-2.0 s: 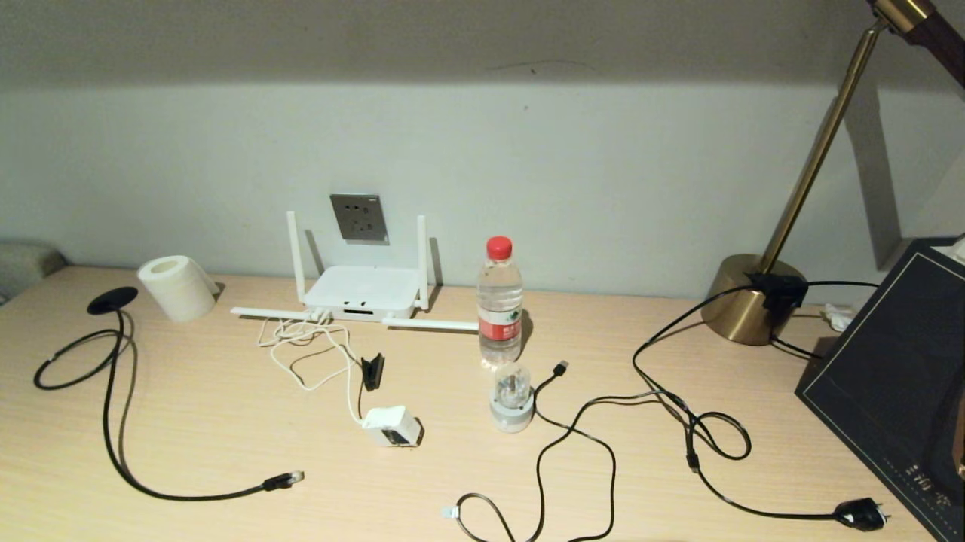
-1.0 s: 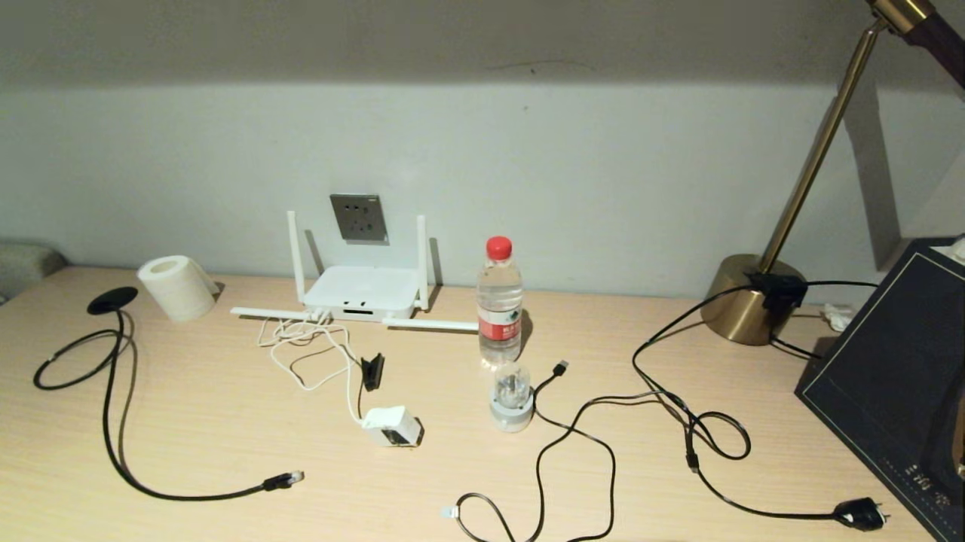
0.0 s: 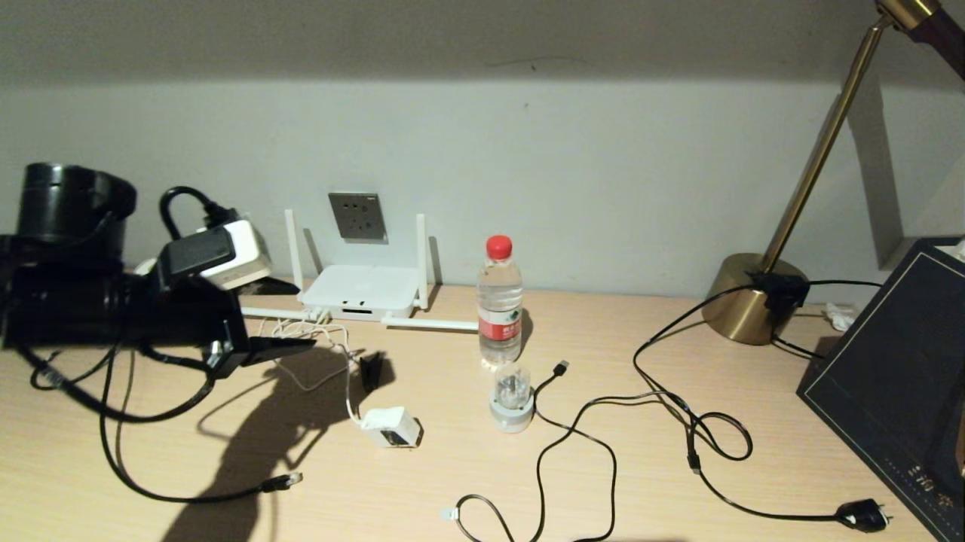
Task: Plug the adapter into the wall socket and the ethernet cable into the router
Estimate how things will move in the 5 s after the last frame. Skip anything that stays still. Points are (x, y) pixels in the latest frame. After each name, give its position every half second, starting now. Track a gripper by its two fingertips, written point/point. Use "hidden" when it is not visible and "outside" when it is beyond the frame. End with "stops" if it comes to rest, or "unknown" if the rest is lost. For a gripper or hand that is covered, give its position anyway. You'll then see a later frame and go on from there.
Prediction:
white power adapter: (392, 426) (392, 426) (392, 426) (392, 426) (392, 426) (392, 426) (393, 427) (391, 434) (353, 394) (287, 300) (287, 252)
robot's left gripper: (296, 292)/(312, 342) (401, 323)/(378, 393) (427, 360)/(394, 437) (417, 375)/(382, 457) (417, 385)/(385, 466) (416, 392)/(384, 473) (410, 408)/(391, 458) (405, 429)/(397, 447) (374, 398)/(371, 419) (278, 281)/(291, 291) (283, 237)/(298, 240)

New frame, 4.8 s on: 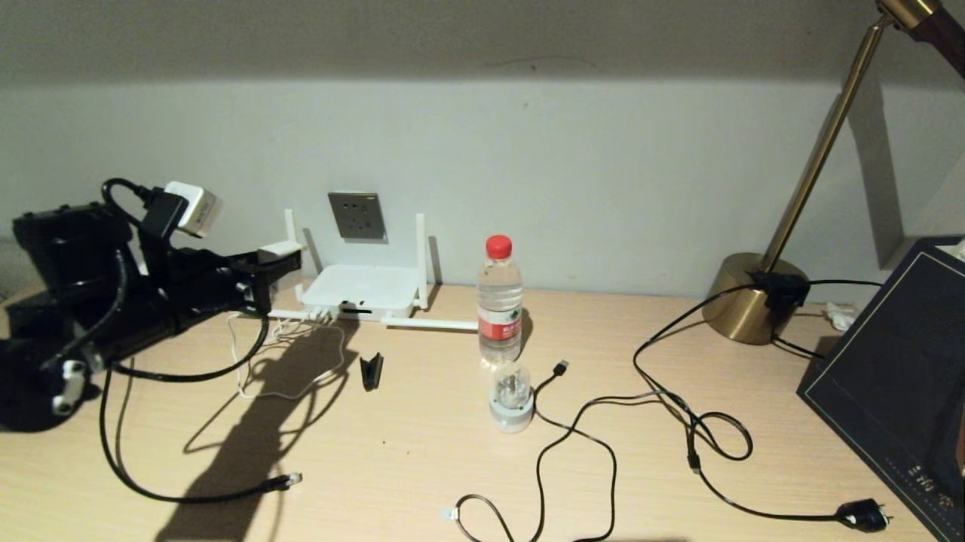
white power adapter: (279, 263) (299, 234) (323, 235) (331, 238) (336, 234) (337, 231) (341, 227) (338, 226) (341, 228) stops
robot's left gripper: (275, 257)/(290, 262) (304, 225)/(319, 228) (326, 227)/(340, 230) (338, 232)/(351, 234) (340, 227)/(353, 229) (341, 223)/(355, 225) (344, 221)/(358, 223) (341, 218)/(354, 220) (349, 220)/(363, 222) stops

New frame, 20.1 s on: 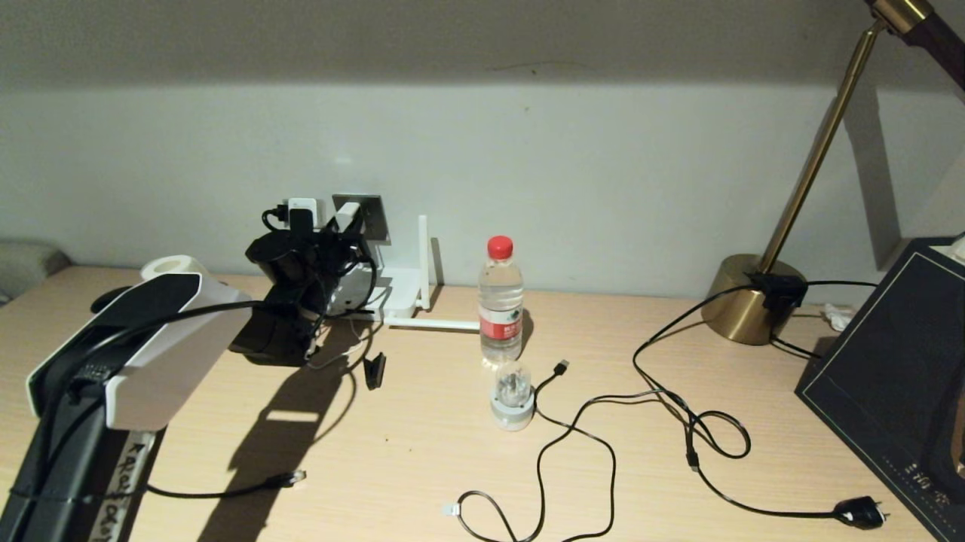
robot's left gripper: (350, 221)/(362, 222) (348, 222)/(360, 223) (344, 219)/(360, 220) (327, 209)/(367, 212) (310, 187)/(366, 192) (242, 128)/(317, 126) (199, 181)/(277, 165) (206, 277)/(283, 321) (242, 371)/(269, 470) (244, 407)/(219, 523) (268, 438)/outside

